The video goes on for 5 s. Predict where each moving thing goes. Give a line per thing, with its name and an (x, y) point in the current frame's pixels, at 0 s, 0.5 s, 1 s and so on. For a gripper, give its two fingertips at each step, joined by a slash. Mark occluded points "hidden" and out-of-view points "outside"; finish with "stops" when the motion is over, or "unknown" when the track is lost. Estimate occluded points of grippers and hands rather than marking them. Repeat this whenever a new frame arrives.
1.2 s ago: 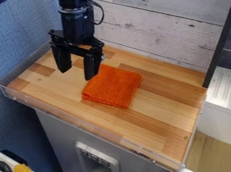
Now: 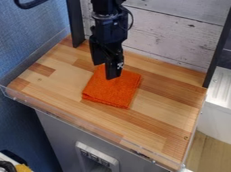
folded orange cloth: (112, 86) (112, 86) (112, 86) (112, 86) (112, 86) (113, 85) (116, 82) (114, 77) (115, 71) stops
black robot gripper: (98, 65)/(111, 79) (103, 68)/(112, 78) (108, 71)/(113, 77) (112, 75)/(114, 78) (111, 83)/(113, 85) (111, 86)/(113, 88) (112, 83)/(115, 84) (111, 78)/(114, 78) (111, 70)/(114, 70) (89, 62)/(104, 66) (75, 57)/(97, 63)

